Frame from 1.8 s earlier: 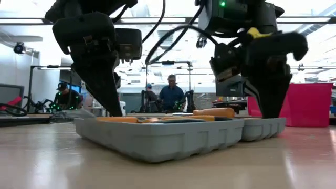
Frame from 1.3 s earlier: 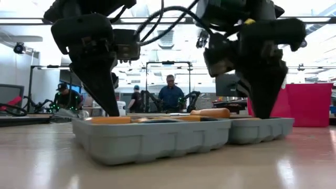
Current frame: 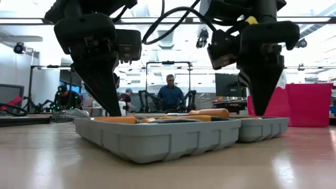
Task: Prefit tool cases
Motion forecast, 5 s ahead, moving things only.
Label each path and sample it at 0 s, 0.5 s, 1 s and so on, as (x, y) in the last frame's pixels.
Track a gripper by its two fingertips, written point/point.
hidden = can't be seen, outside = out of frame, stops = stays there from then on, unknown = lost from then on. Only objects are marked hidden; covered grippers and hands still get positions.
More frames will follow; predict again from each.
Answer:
gray plastic tool case: (181, 137) (181, 137) (181, 137) (181, 137) (181, 137) (180, 137) (181, 137) (175, 137) (173, 138) stops
orange-handled screwdriver: (202, 113) (202, 113) (202, 113) (202, 113) (203, 113) (204, 113) (208, 113) (230, 112) (250, 113) (254, 113) (253, 113)
robot's right gripper: (260, 116)/(260, 116) (224, 102)/(225, 103) (199, 106)/(205, 107) (191, 108)/(196, 109) (195, 119)/(199, 119) (198, 119)/(200, 120) (203, 121)/(203, 121) (220, 124)/(220, 124) (252, 124)/(252, 124) (232, 95)/(232, 95) (210, 91)/(210, 92)

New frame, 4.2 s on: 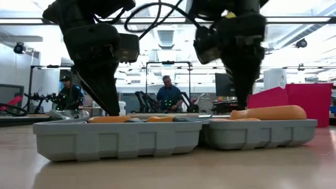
gray plastic tool case: (174, 138) (173, 138) (172, 138) (171, 138) (174, 137) (182, 135) (190, 133) stops
orange-handled screwdriver: (255, 113) (254, 113) (253, 113) (252, 113) (251, 114) (246, 116) (242, 118) stops
robot's right gripper: (246, 109)/(246, 109) (220, 93)/(220, 93) (205, 99)/(205, 99) (203, 115)/(203, 115) (208, 124)/(208, 124) (210, 124)/(210, 124) (202, 112)/(202, 112) (217, 100)/(217, 100) (242, 105)/(242, 105) (249, 126)/(249, 126) (235, 102)/(235, 102)

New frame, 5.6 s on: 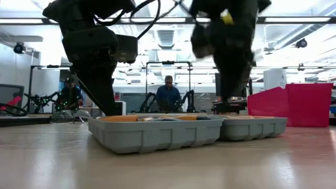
robot's left gripper: (110, 120)/(111, 117) (110, 119)/(111, 117) (110, 119)/(111, 116) (114, 115)/(114, 112) (125, 94)/(127, 90) (130, 81)/(134, 75) (141, 74)/(146, 72) (152, 73)/(158, 69) (155, 68)/(163, 65) (147, 84)/(155, 80) (148, 85)/(157, 79)
robot's right gripper: (228, 108)/(228, 108) (234, 123)/(234, 123) (221, 90)/(221, 90) (215, 73)/(215, 73) (211, 73)/(212, 73) (200, 82)/(204, 82) (196, 90)/(202, 91) (196, 90)/(202, 90) (193, 101)/(198, 101) (189, 107)/(195, 107) (194, 109)/(199, 109)

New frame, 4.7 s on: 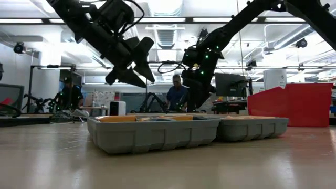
robot's right gripper: (191, 108)/(197, 108) (193, 111)/(198, 112) (187, 114)/(192, 115) (186, 117)/(190, 117) (194, 120)/(197, 122) (187, 110)/(190, 112) (188, 116)/(191, 116) (192, 123)/(195, 122) (192, 122)/(192, 122) (198, 120)/(198, 120) (198, 91)/(198, 91)

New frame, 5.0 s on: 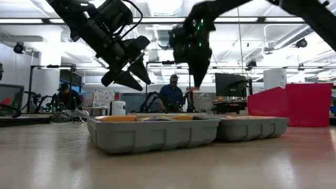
gray plastic tool case: (187, 133) (187, 133) (187, 133) (187, 133) (187, 133) (187, 133) (188, 133) (192, 132) (198, 132) stops
orange-handled screwdriver: (239, 118) (239, 118) (239, 118) (239, 118) (239, 118) (239, 118) (239, 118) (243, 118) (249, 118) stops
hex key set in orange holder: (193, 89) (183, 76) (173, 62) (151, 69) (129, 75) (112, 92) (112, 112) (115, 120) (122, 120) stops
robot's left gripper: (142, 91)/(151, 84) (146, 77)/(153, 69) (142, 75)/(150, 63) (117, 86)/(125, 74) (105, 77)/(113, 63) (69, 90)/(79, 79) (60, 90)/(70, 79) (64, 85)/(73, 70) (64, 85)/(73, 70) (55, 75)/(62, 61) (36, 65)/(39, 47)
robot's right gripper: (198, 91)/(198, 91) (189, 66)/(189, 66) (180, 67)/(180, 67) (156, 51)/(156, 51) (142, 71)/(142, 71) (123, 94)/(123, 94) (126, 121)/(126, 121) (138, 125)/(134, 123) (140, 90)/(134, 94) (123, 98)/(120, 100) (116, 137)/(114, 136)

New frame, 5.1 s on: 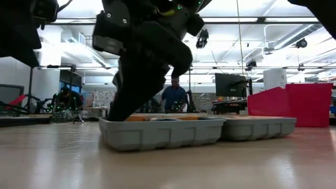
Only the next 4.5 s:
gray plastic tool case: (197, 132) (211, 130) (209, 130) (221, 128) (222, 128) (223, 127) (225, 127) stops
orange-handled screwdriver: (247, 118) (256, 118) (255, 118) (261, 117) (261, 117) (262, 117) (264, 117) stops
hex key set in orange holder: (120, 121) (135, 120) (134, 120) (148, 119) (150, 119) (152, 119) (154, 119) stops
robot's left gripper: (36, 65)/(38, 48) (35, 66)/(38, 49) (36, 63)/(38, 45) (36, 63)/(38, 45) (36, 63)/(38, 45) (36, 62)/(39, 43) (65, 63)/(70, 47) (91, 89)/(103, 83) (98, 101)/(109, 100) (105, 113)/(114, 113)
robot's right gripper: (119, 144)/(117, 143) (127, 95)/(126, 95) (135, 134)/(134, 134) (145, 107)/(145, 107) (150, 122)/(150, 122) (151, 87)/(150, 87) (178, 48)/(178, 48) (196, 78)/(195, 80) (193, 55)/(194, 60) (188, 49)/(189, 54)

